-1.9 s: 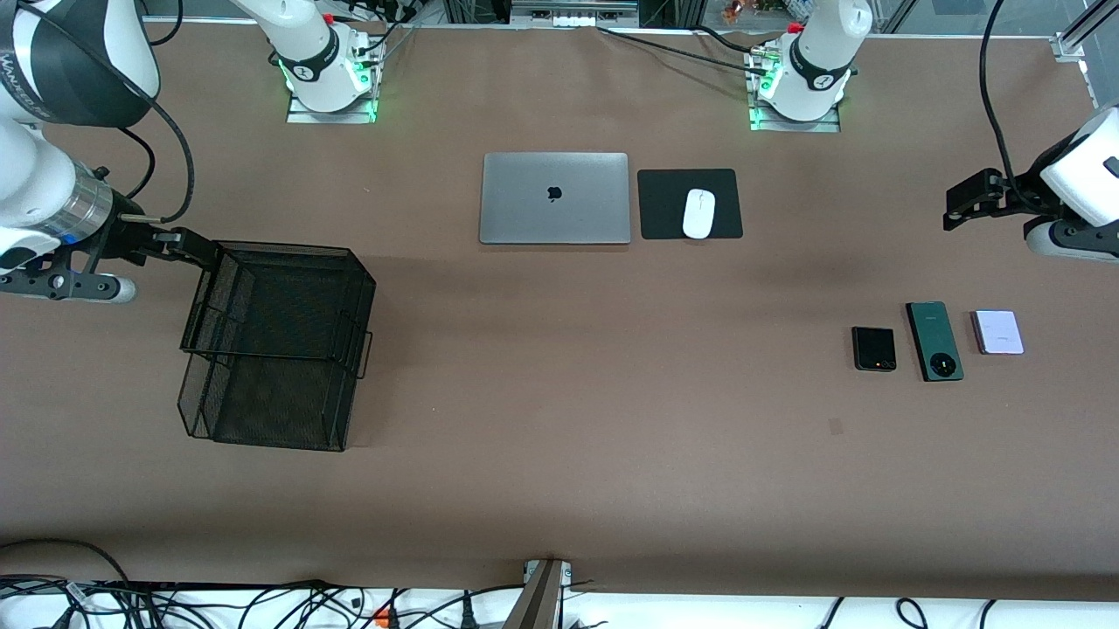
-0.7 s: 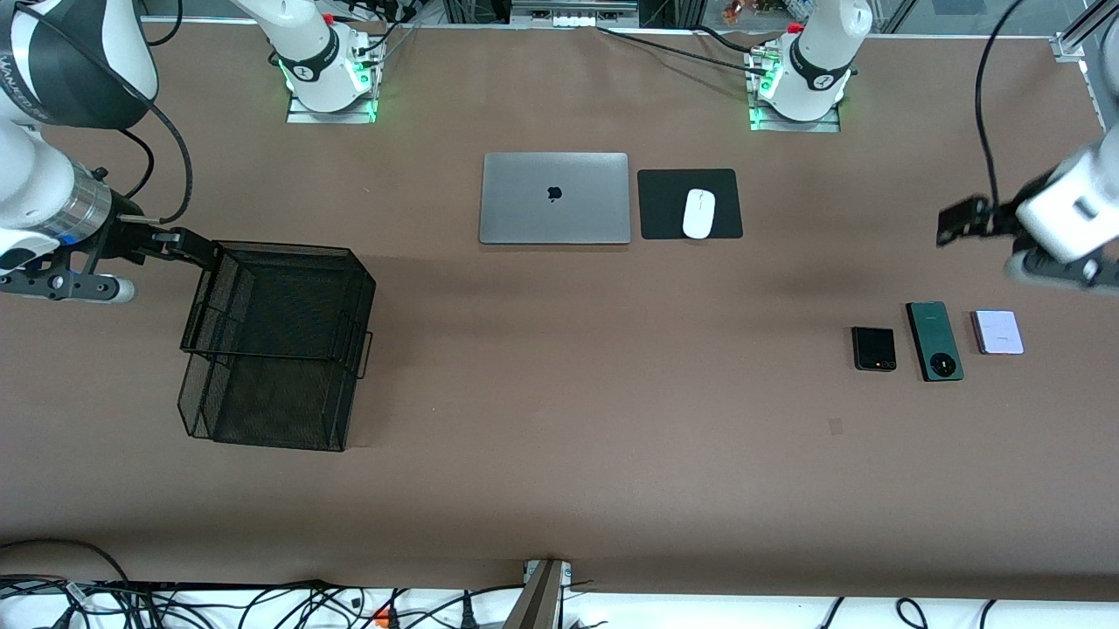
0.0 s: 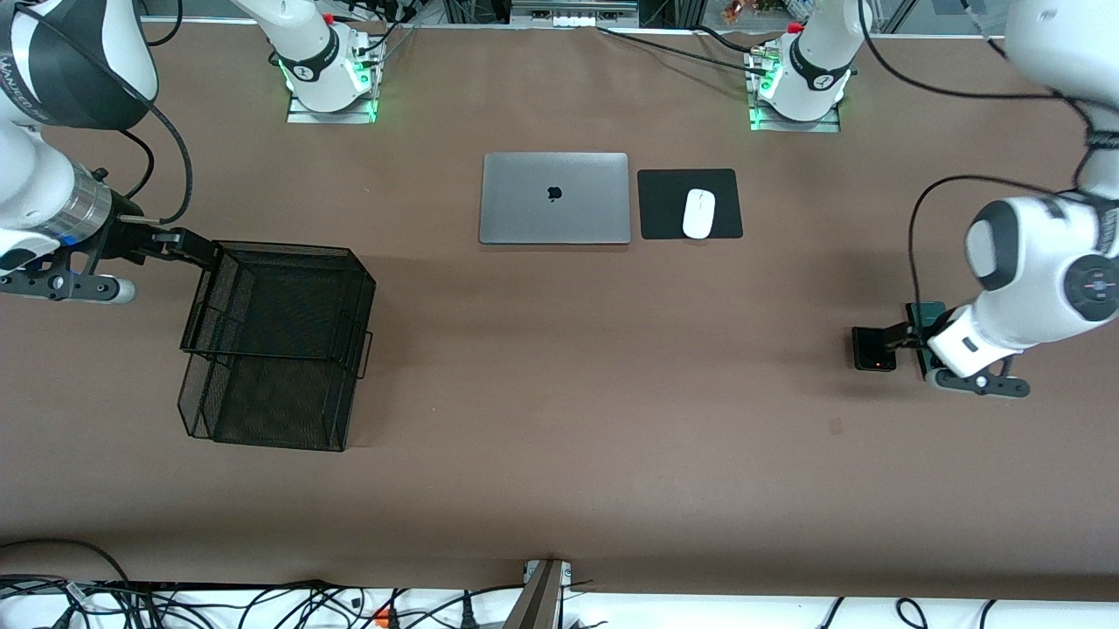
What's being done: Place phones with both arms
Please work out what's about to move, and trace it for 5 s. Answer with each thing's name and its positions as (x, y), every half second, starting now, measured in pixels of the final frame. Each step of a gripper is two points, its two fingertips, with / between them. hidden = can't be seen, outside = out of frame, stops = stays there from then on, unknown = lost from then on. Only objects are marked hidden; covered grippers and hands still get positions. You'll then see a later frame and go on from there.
small black folded phone: (874, 348) (874, 348) (874, 348) (874, 348) (871, 350) (841, 370) (808, 389) hidden hidden (546, 342) (546, 342)
robot's left gripper: (891, 344)/(944, 351) (866, 346)/(913, 349) (855, 341)/(901, 342) (847, 342)/(891, 342) (852, 346)/(889, 344) (856, 362)/(895, 359) (788, 384)/(827, 381) (641, 361)/(680, 358) (550, 343)/(588, 342) (525, 331)/(561, 331) (532, 359)/(579, 356)

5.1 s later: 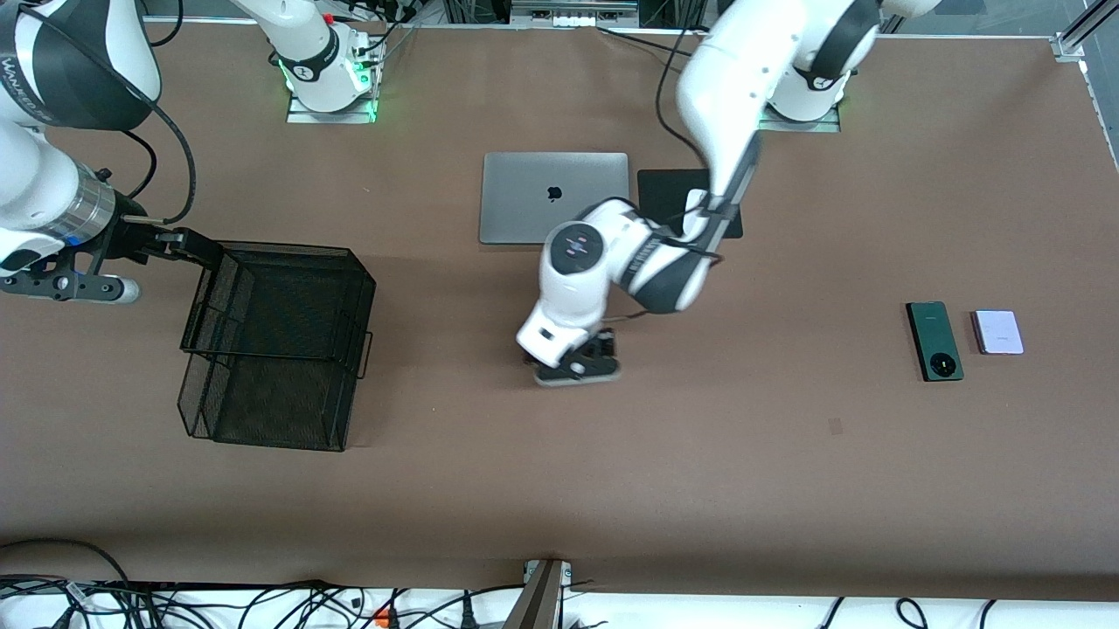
small black folded phone: (546, 342) (546, 342) (546, 342) (546, 342) (546, 342) (546, 343) (544, 347) (463, 348) (310, 325) (231, 292) (231, 293)
robot's left gripper: (546, 367)/(594, 362) (660, 381)/(711, 374) (809, 378)/(863, 377) (893, 379)/(948, 375) (919, 360)/(970, 363) (927, 350)/(977, 354) (918, 351)/(964, 352) (919, 349)/(964, 348) (917, 350)/(958, 348) (921, 352)/(956, 350) (916, 357)/(951, 353)
robot's right gripper: (150, 259)/(212, 265) (233, 265)/(292, 274) (440, 283)/(493, 289) (519, 324)/(566, 320) (523, 329)/(567, 322) (526, 333)/(569, 325) (530, 335)/(568, 327) (465, 356)/(509, 351) (287, 322)/(339, 318) (211, 274)/(258, 271) (220, 278)/(264, 276)

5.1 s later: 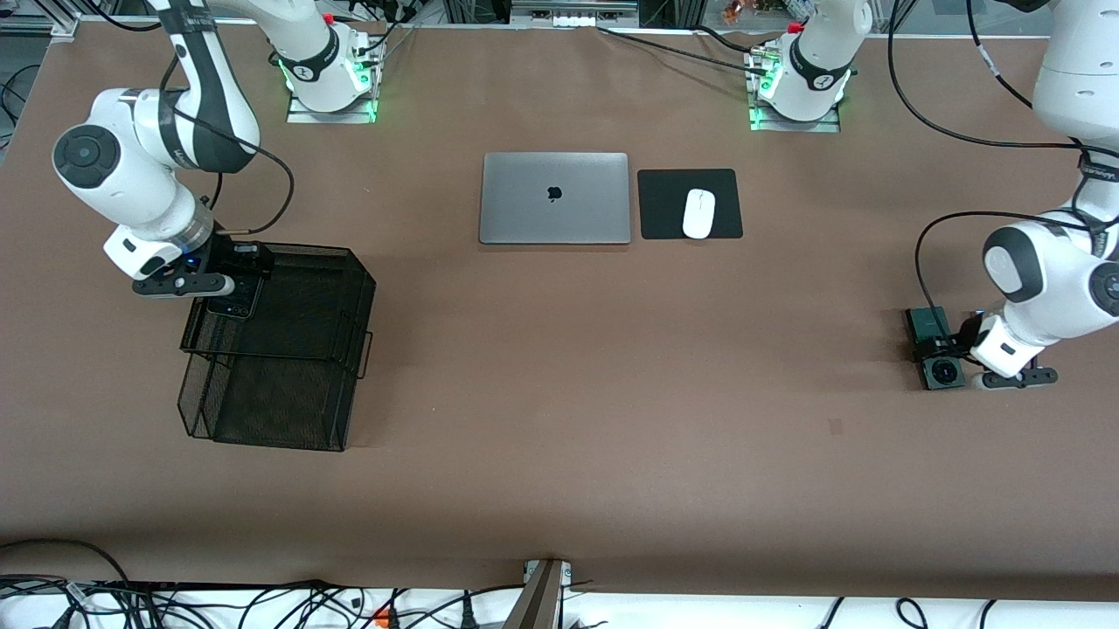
dark green smartphone: (935, 348) (907, 360) (800, 360) (682, 345) (587, 333) (564, 332) (557, 333) stops
robot's left gripper: (918, 358)/(953, 354) (898, 369)/(935, 370) (780, 371)/(819, 375) (639, 348)/(678, 345) (559, 334)/(597, 333) (528, 333)/(565, 334) (526, 339)/(563, 339) (536, 364)/(584, 361) (639, 374)/(691, 371) (746, 360)/(800, 365) (869, 351)/(925, 364)
robot's right gripper: (221, 278)/(265, 276) (218, 279)/(262, 278) (214, 279)/(264, 279) (199, 284)/(251, 285) (165, 267)/(223, 268) (159, 264)/(218, 265) (159, 265)/(218, 266) (179, 272)/(239, 271) (340, 278)/(397, 275) (491, 318)/(540, 309) (523, 336)/(568, 328)

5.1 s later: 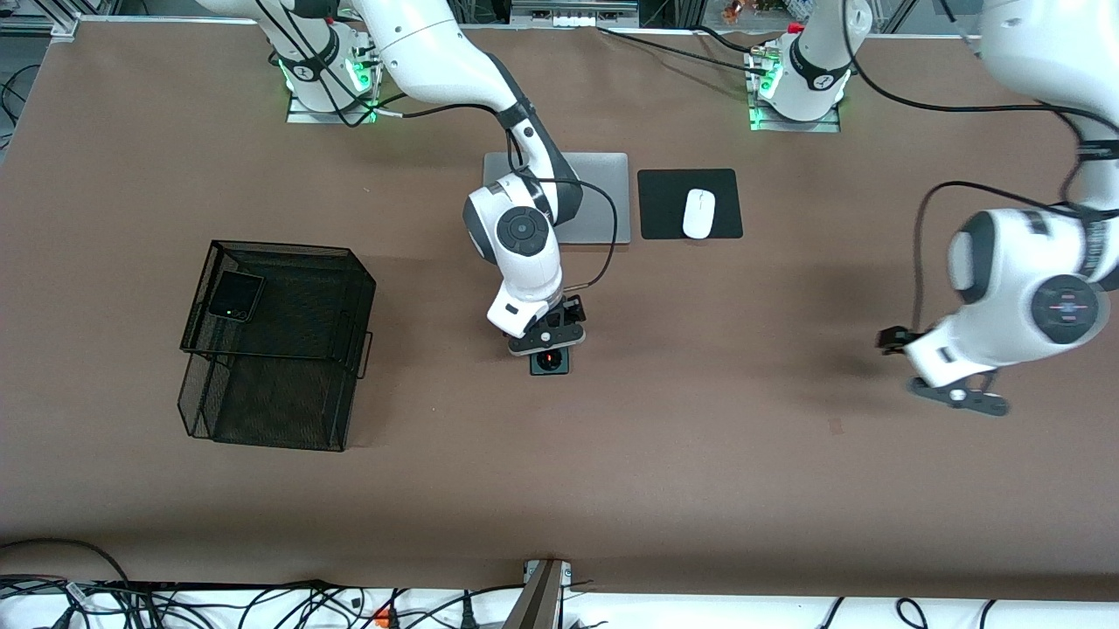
dark green smartphone: (549, 335) (549, 335) (550, 337) (550, 339) (506, 331) (461, 323) (403, 312) (335, 298) (293, 291) (289, 297) (288, 307)
lilac folded phone: hidden (997, 332) (997, 332) (997, 332) (997, 332) (997, 332) (995, 334) (992, 338) (987, 348) (969, 367) (912, 380)
robot's left gripper: (888, 350)/(944, 364) (978, 342)/(1035, 352) (1004, 335)/(1059, 342) (979, 339)/(1026, 342) (981, 333)/(1026, 333) (976, 331)/(1019, 330) (973, 333)/(1015, 331) (977, 335)/(1014, 332) (968, 348)/(1004, 345) (948, 369)/(984, 363) (898, 383)/(935, 377)
robot's right gripper: (523, 337)/(568, 328) (524, 335)/(568, 326) (525, 340)/(568, 330) (532, 341)/(568, 332) (495, 346)/(535, 340) (439, 323)/(486, 320) (361, 330)/(410, 331) (295, 307)/(340, 310) (274, 289)/(315, 292) (271, 298)/(311, 301) (268, 309)/(308, 311)

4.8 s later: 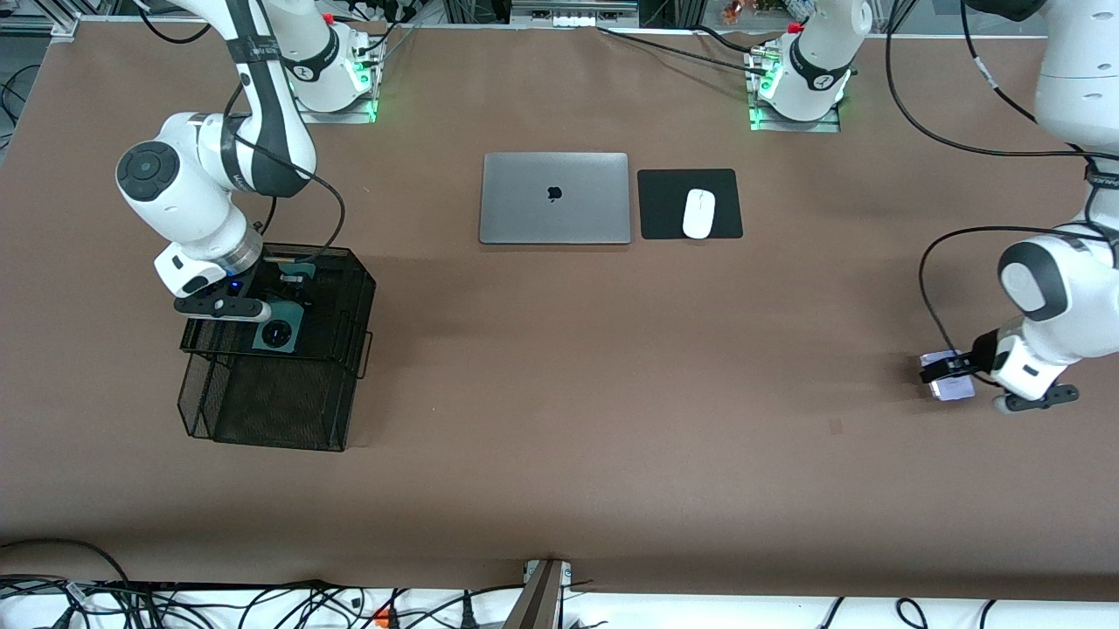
lilac folded phone: (946, 376) (859, 382) (710, 362) hidden (553, 330) stops
robot's left gripper: (924, 378)/(960, 371) (834, 386)/(872, 381) (679, 360)/(719, 354) (571, 336)/(611, 333) (531, 330)/(570, 329) (529, 329)/(570, 328) (537, 351)/(584, 348) (649, 371)/(704, 362) (808, 352)/(872, 347) (933, 314)/(1002, 319) (979, 276)/(1050, 287)
robot's right gripper: (267, 306)/(308, 308) (279, 308)/(319, 311) (279, 307)/(325, 310) (275, 314)/(325, 316) (254, 295)/(306, 297) (226, 284)/(283, 285) (226, 284)/(283, 285) (251, 288)/(310, 289) (428, 308)/(483, 309) (518, 339)/(566, 339) (527, 337)/(574, 335)

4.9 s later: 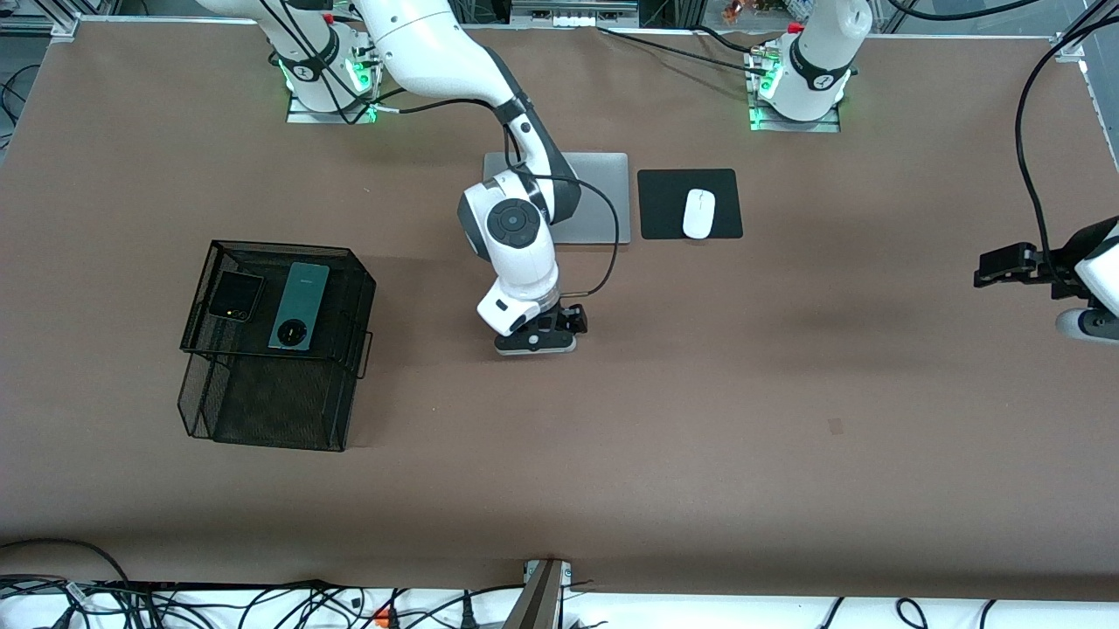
lilac folded phone: (553, 330) (553, 330) (552, 330) (548, 334) (530, 344) (388, 352) (270, 385) (263, 401) (266, 404) stops
robot's left gripper: (978, 279)/(1050, 290) (999, 255)/(1072, 265) (954, 245)/(1023, 258) (940, 229)/(1011, 243) (917, 251)/(985, 263) (905, 240)/(973, 252) (913, 231)/(982, 242) (931, 216)/(1002, 227) (931, 208)/(1002, 219) (935, 208)/(1007, 219) (942, 210)/(1016, 220)
robot's right gripper: (524, 340)/(571, 338) (531, 333)/(576, 327) (527, 335)/(572, 329) (529, 336)/(568, 330) (520, 344)/(560, 340) (361, 359)/(411, 356) (237, 390)/(284, 385) (244, 407)/(288, 404) (255, 406)/(296, 406) (247, 409)/(293, 411) (232, 403)/(279, 404)

